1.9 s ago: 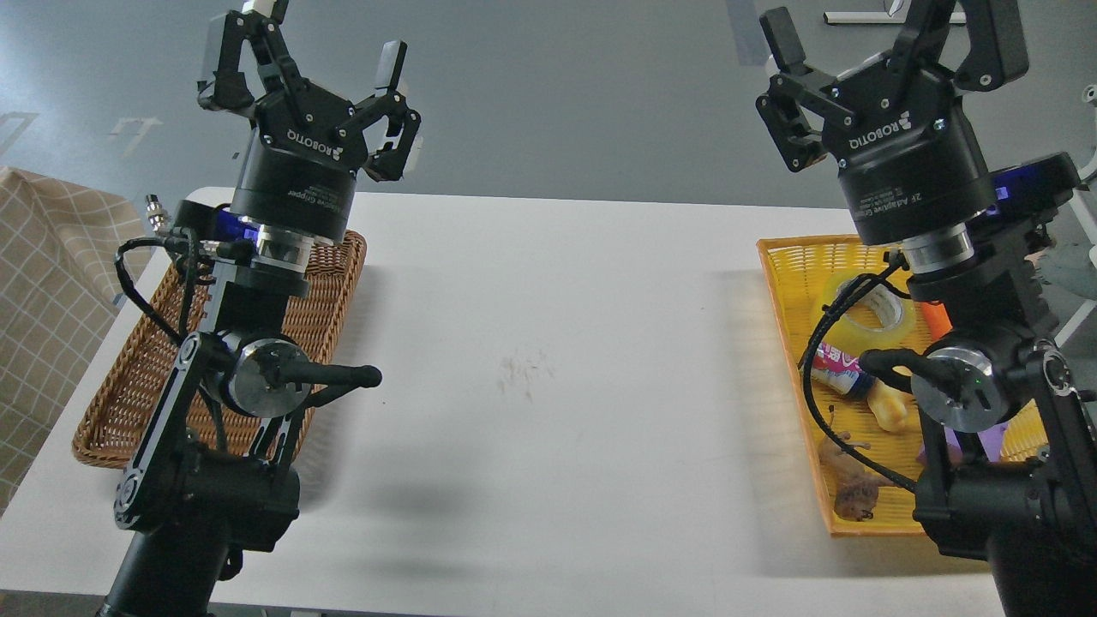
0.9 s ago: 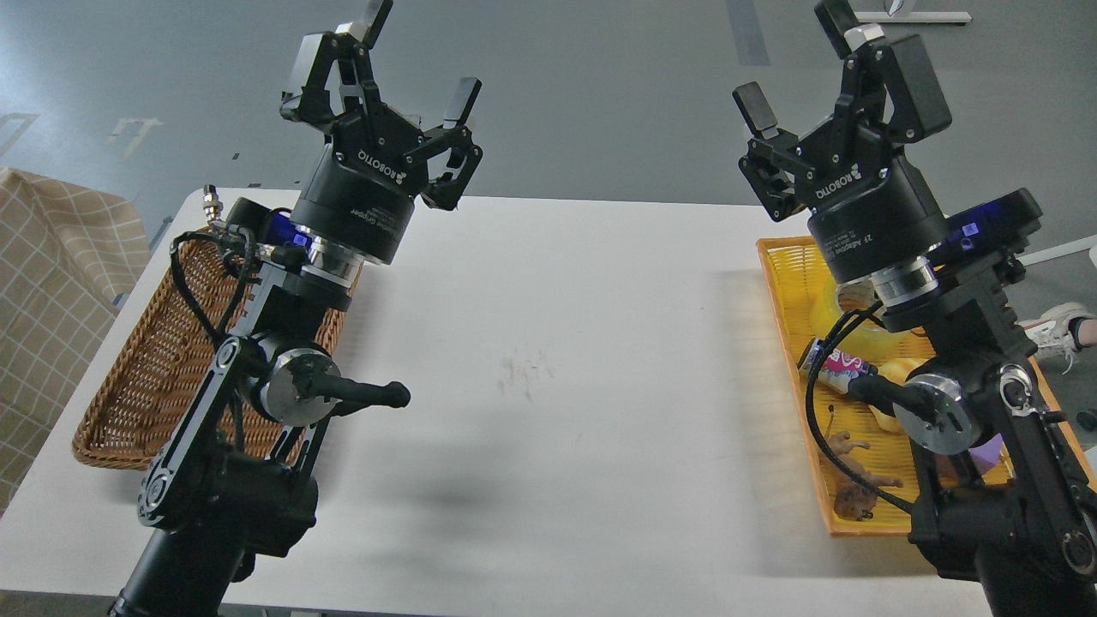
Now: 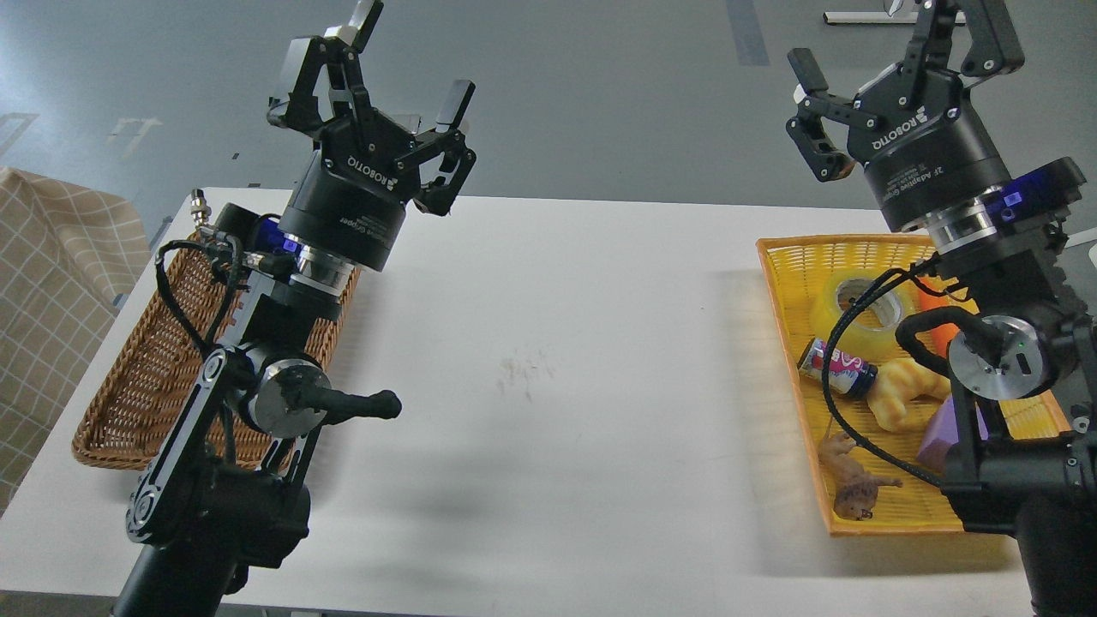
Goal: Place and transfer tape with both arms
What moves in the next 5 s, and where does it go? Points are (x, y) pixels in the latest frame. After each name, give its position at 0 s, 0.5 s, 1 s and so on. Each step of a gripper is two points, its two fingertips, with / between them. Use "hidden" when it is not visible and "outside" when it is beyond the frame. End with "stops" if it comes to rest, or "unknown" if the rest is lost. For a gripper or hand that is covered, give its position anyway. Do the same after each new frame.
robot's left gripper: (370, 4)/(458, 78) outside/(449, 74) outside/(451, 60) outside/(454, 60) outside/(454, 63) outside/(469, 60) outside/(466, 54) outside/(465, 57) outside/(458, 60) outside/(453, 66) outside/(444, 62)
robot's right gripper: outside/(803, 45) outside/(767, 59) outside/(742, 59) outside/(748, 53) outside/(741, 62) outside/(829, 69) outside/(1005, 57) (967, 120)/(1019, 152) (921, 227)/(983, 248) (904, 271)/(959, 285) (910, 281)/(959, 292)

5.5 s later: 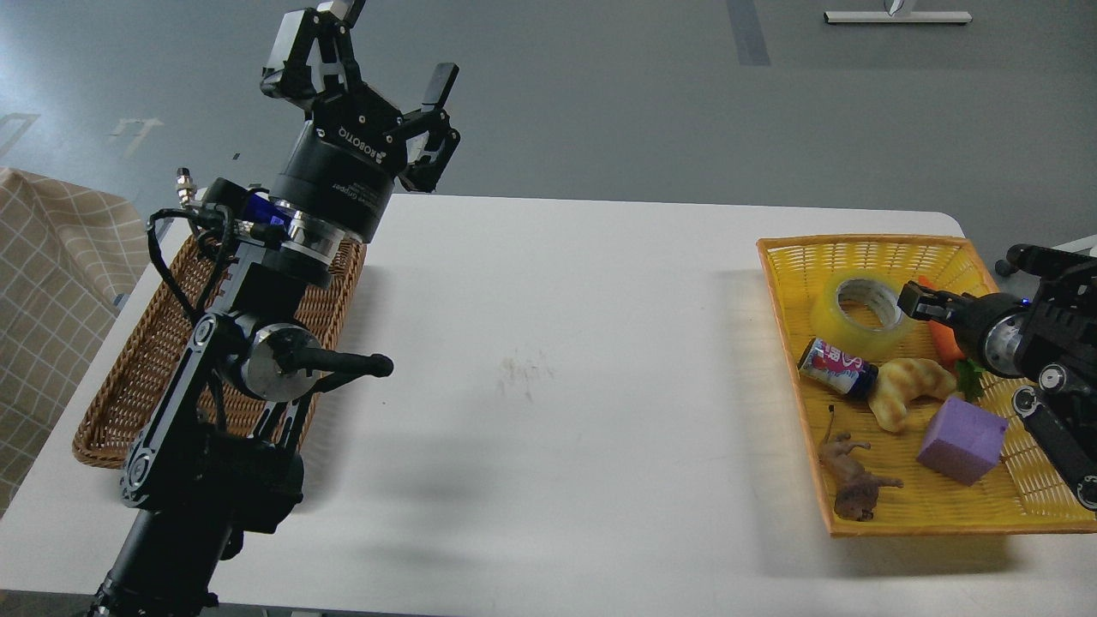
yellow tape roll: (864, 314) (864, 314) (864, 314) (864, 314) (864, 314) (864, 314) (864, 312) (862, 291) (811, 179) (632, 149) (525, 191)
robot's left gripper: outside/(443, 60) outside/(440, 60) outside/(431, 62) outside/(416, 58) outside/(409, 60) outside/(405, 62) stops
robot's right gripper: (905, 289)/(954, 301) (883, 309)/(931, 317) (873, 308)/(917, 316) (874, 308)/(920, 318) (868, 306)/(909, 316) (884, 317)/(903, 322) (889, 318)/(889, 318) (891, 293)/(891, 293) (840, 178)/(840, 178) (654, 143)/(654, 143) (545, 183)/(545, 183)

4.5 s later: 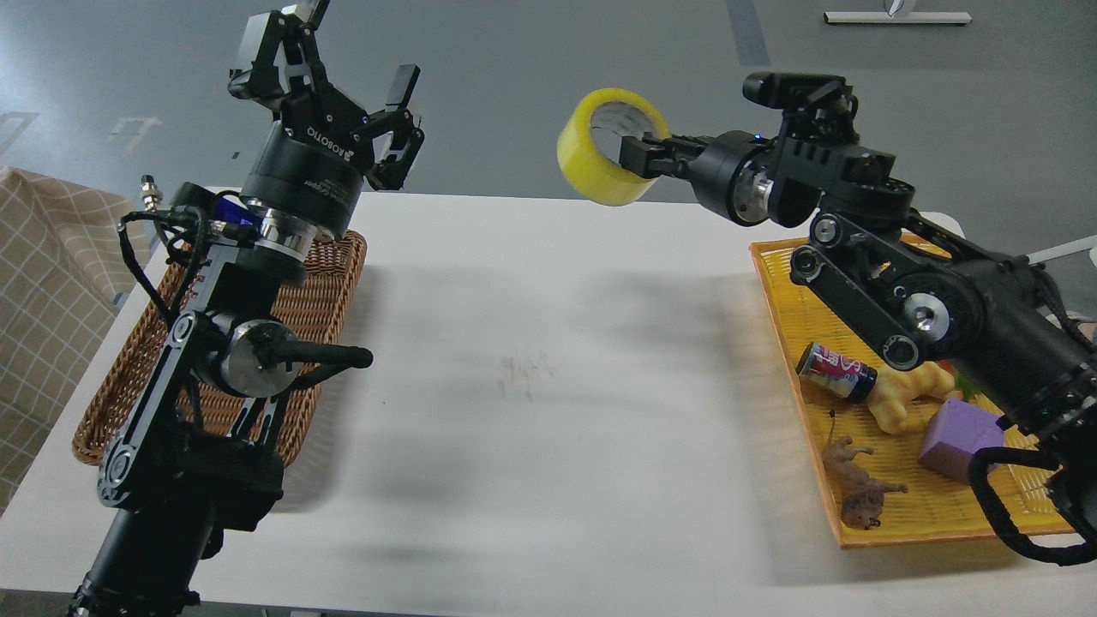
yellow tape roll: (614, 147) (516, 195) (526, 265) (536, 336) (542, 364) (546, 373) stops
robot's left gripper: outside/(404, 63) outside/(396, 62) outside/(394, 61) outside/(390, 68) outside/(385, 69) (305, 5)/(386, 78) (299, 7)/(380, 79) (263, 2)/(344, 75) (257, 17)/(341, 86) (337, 5)/(356, 70) (490, 244)/(438, 207)
robot's right gripper: (637, 142)/(637, 142) (548, 189)/(548, 189) (563, 289)/(563, 289) (560, 338)/(560, 338) (561, 347)/(568, 344) (561, 361)/(581, 352) (552, 353)/(606, 333) (627, 140)/(679, 167) outside/(745, 27) outside/(773, 13) outside/(790, 19)

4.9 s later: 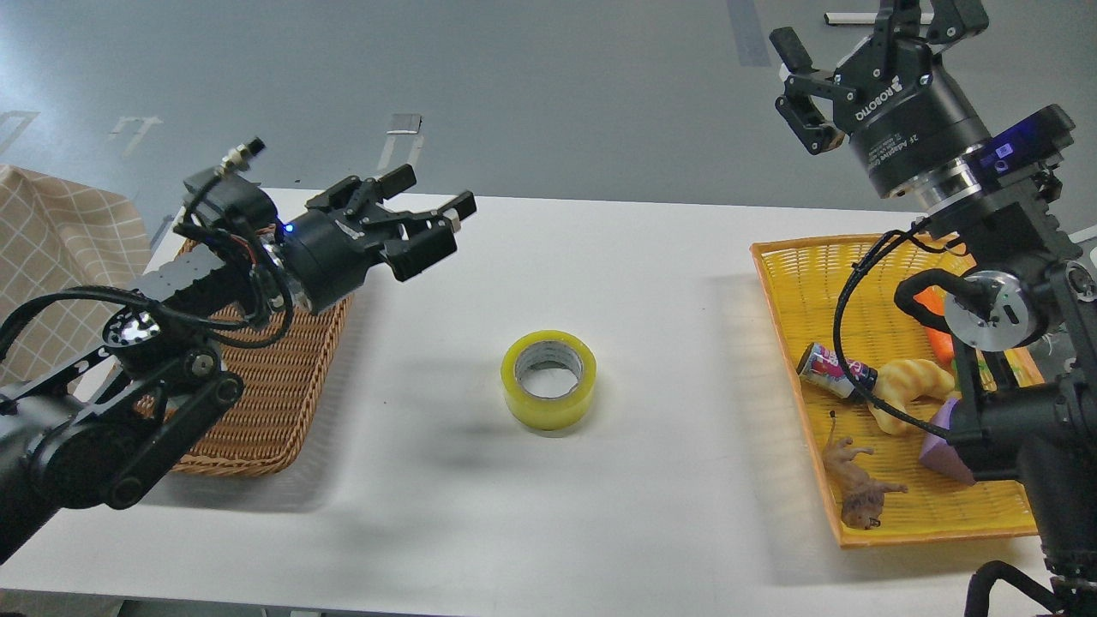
yellow tape roll: (548, 379) (548, 379) (548, 379) (548, 379) (546, 386) (534, 366) (512, 307) (428, 240) (298, 229) (231, 271) (233, 310)
robot's left gripper: (478, 215)/(424, 185) (551, 328)/(507, 285) (542, 354)/(501, 313) (549, 353)/(525, 330) (541, 359)/(525, 344) (532, 353)/(528, 349) (528, 288)/(524, 284) (410, 196)/(405, 190) (260, 181)/(251, 174) (201, 246)/(183, 237) (188, 279)/(124, 263)
robot's right gripper: outside/(785, 21) outside outside outside/(813, 26) outside/(847, 41) outside/(849, 55) outside/(846, 73) outside/(839, 71) outside/(843, 71) outside/(847, 77) (930, 1)/(850, 82)

